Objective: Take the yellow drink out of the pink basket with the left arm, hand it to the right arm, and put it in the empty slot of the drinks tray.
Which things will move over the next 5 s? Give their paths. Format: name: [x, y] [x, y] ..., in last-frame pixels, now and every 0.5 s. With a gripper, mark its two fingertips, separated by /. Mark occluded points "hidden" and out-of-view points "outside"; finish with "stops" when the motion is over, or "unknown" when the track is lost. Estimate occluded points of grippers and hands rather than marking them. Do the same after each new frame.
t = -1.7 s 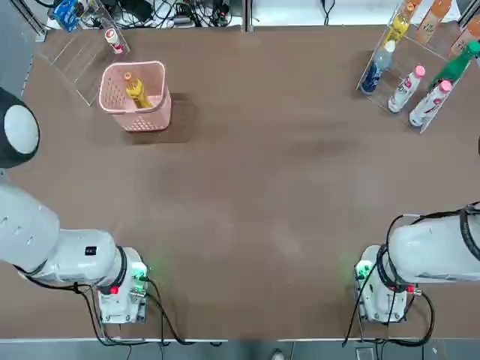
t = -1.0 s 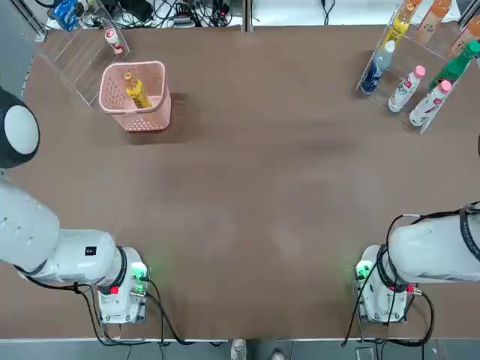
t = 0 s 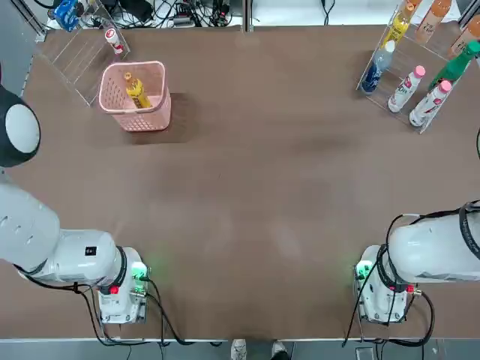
left gripper: outside outside [54, 12]/[79, 11] [59, 17]/[84, 14] [74, 19]/[99, 14] [93, 27]/[119, 21] [104, 37]/[130, 32] [113, 48]/[138, 43] [119, 61]/[143, 56] [121, 68]/[144, 63] [121, 74]/[143, 69]

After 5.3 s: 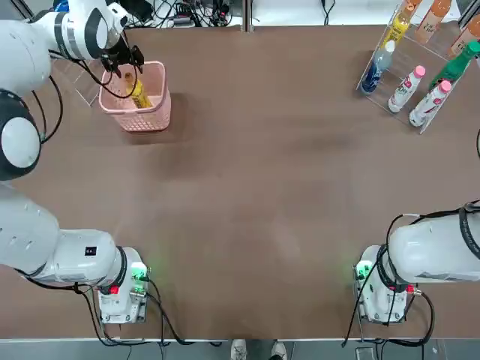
yellow drink bottle: [138, 94] [138, 94] [138, 94] [138, 94] [138, 94] [138, 93] [138, 91] [138, 88] [134, 77] [130, 63] [135, 53]
left gripper: [120, 77]/[143, 73] [121, 80]/[143, 76] [124, 81]/[141, 76] [124, 81]/[140, 77] [126, 80]/[139, 77] [126, 78]/[137, 76] [125, 74]/[135, 72] [123, 71]/[134, 68] [118, 56]/[129, 53] [112, 38]/[124, 35] [116, 27]/[128, 24]

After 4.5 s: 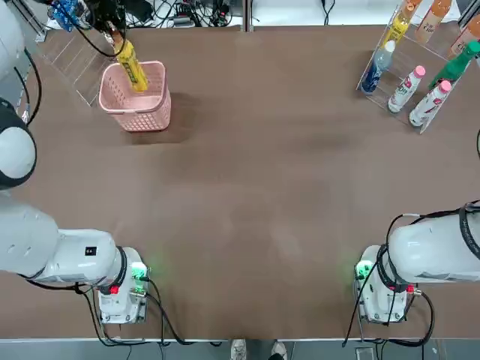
yellow drink bottle: [130, 63] [135, 53] [140, 44] [152, 45] [168, 51] [181, 52] [196, 60] [212, 68] [224, 77] [231, 84] [236, 89]
left gripper: [112, 38]/[124, 35] [116, 27]/[128, 24] [120, 16]/[132, 13] [133, 16]/[145, 13] [151, 23]/[163, 20] [165, 24]/[177, 21] [183, 33]/[195, 30] [202, 41]/[214, 39] [215, 53]/[227, 50] [223, 61]/[234, 59] [229, 69]/[239, 66]

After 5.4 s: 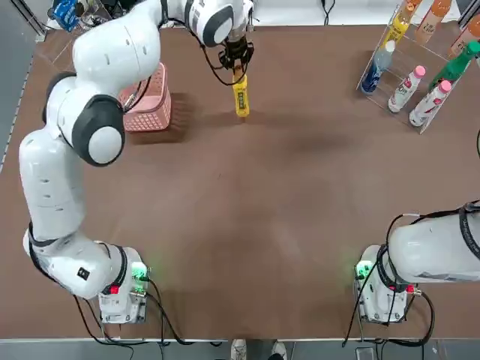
yellow drink bottle: [241, 93] [245, 101] [247, 101] stops
left gripper: [234, 73]/[245, 71] [239, 80]/[250, 79] [240, 79]/[253, 77] [241, 77]/[256, 75] [227, 56]/[250, 52] outside outside outside outside outside outside
right gripper: outside outside outside outside outside [316, 17]/[343, 14] [257, 61]/[283, 61] [252, 70]/[274, 69] [246, 78]/[266, 77] [242, 84]/[258, 84] [244, 84]/[256, 84]

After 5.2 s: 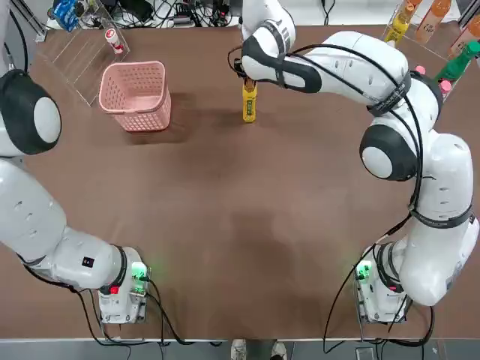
yellow drink bottle: [249, 101] [250, 99] [261, 80] [299, 61] [349, 30] [382, 24] [403, 23] [439, 18] [450, 22] [441, 23] [437, 25]
right gripper: [245, 84]/[255, 84] [245, 82]/[256, 82] [258, 61]/[268, 62] [297, 34]/[308, 35] [353, 2]/[365, 3] outside outside outside outside outside outside

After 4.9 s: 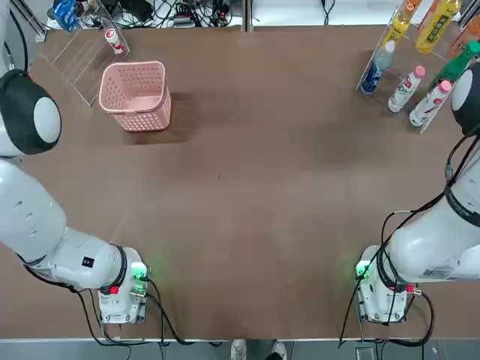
yellow drink bottle: [437, 24] [434, 29] [428, 37] [425, 44] [424, 47] stops
right gripper: outside [446, 1]/[457, 4] [440, 9]/[451, 14] [436, 17]/[446, 21] [433, 19]/[447, 24] [432, 16]/[451, 25] [431, 14]/[455, 25] outside outside outside outside

